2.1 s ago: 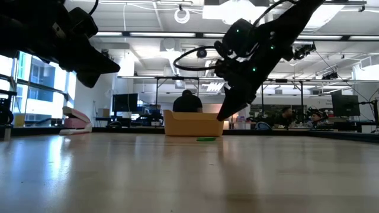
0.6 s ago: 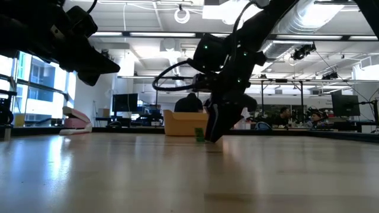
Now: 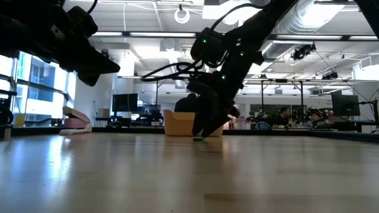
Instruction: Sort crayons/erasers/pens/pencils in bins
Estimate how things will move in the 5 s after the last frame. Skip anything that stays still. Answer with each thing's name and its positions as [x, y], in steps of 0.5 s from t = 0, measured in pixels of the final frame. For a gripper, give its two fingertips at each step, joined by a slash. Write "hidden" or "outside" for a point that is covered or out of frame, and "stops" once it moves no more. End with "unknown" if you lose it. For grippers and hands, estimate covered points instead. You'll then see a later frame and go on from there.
flat green eraser: [198, 140] [198, 140] [196, 140] [194, 139] [192, 139] [171, 119] [138, 75] [136, 64] [148, 106] [162, 141] [165, 146]
robot's left gripper: [118, 68]/[118, 68] [118, 68]/[118, 68] [118, 67]/[118, 67] [118, 67]/[118, 67] [118, 67]/[118, 67] [115, 81]/[114, 73] [114, 80]/[115, 62] [124, 75]/[125, 56] [139, 69]/[139, 54] [139, 62]/[139, 61] [111, 97]/[111, 96]
robot's right gripper: [195, 135]/[204, 137] [194, 133]/[205, 136] [190, 133]/[204, 135] [203, 143]/[215, 142] [200, 144]/[203, 143] [182, 121]/[183, 120] [151, 77]/[153, 77] [149, 66]/[150, 65] [148, 65]/[150, 64] [152, 71]/[154, 69] [176, 119]/[176, 119]

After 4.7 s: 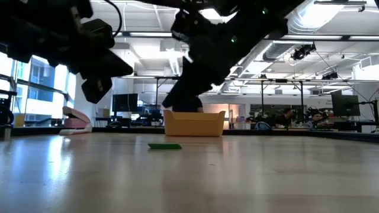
flat green eraser: [165, 146] [165, 146] [164, 146] [158, 146] [144, 138] [134, 122] [132, 112] [136, 112] [141, 112] hidden hidden
robot's left gripper: [132, 70]/[132, 70] [105, 109]/[105, 109] [114, 127]/[112, 125] [110, 133]/[113, 122] [110, 140]/[116, 126] [122, 128]/[126, 115] [130, 117]/[131, 110] [131, 113]/[132, 111] [134, 116]/[134, 116] [66, 85]/[65, 85] outside
robot's right gripper: [164, 102]/[166, 101] [177, 133]/[177, 132] [178, 151]/[178, 149] [173, 151]/[173, 150] [157, 139]/[158, 139] [146, 123]/[147, 123] [143, 113]/[145, 112] [143, 112]/[145, 111] [158, 82]/[164, 82] [192, 106]/[193, 106] [197, 108]/[197, 108]

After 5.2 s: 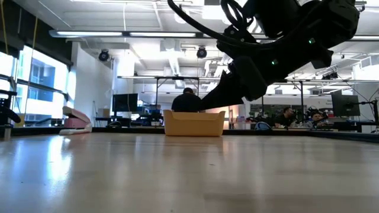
robot's left gripper: outside outside outside outside outside [142, 10]/[142, 9] [123, 22]/[122, 22] [109, 31]/[109, 30] [103, 27]/[102, 26] [104, 32]/[104, 32] [102, 46]/[102, 46]
robot's right gripper: [197, 107]/[197, 107] [192, 99]/[192, 99] [194, 103]/[194, 103] [192, 99]/[192, 99] [185, 65]/[185, 65] [193, 40]/[193, 40] [205, 44]/[205, 44] [212, 54]/[212, 54] [266, 41]/[266, 41] [289, 42]/[289, 42] [288, 55]/[288, 55]

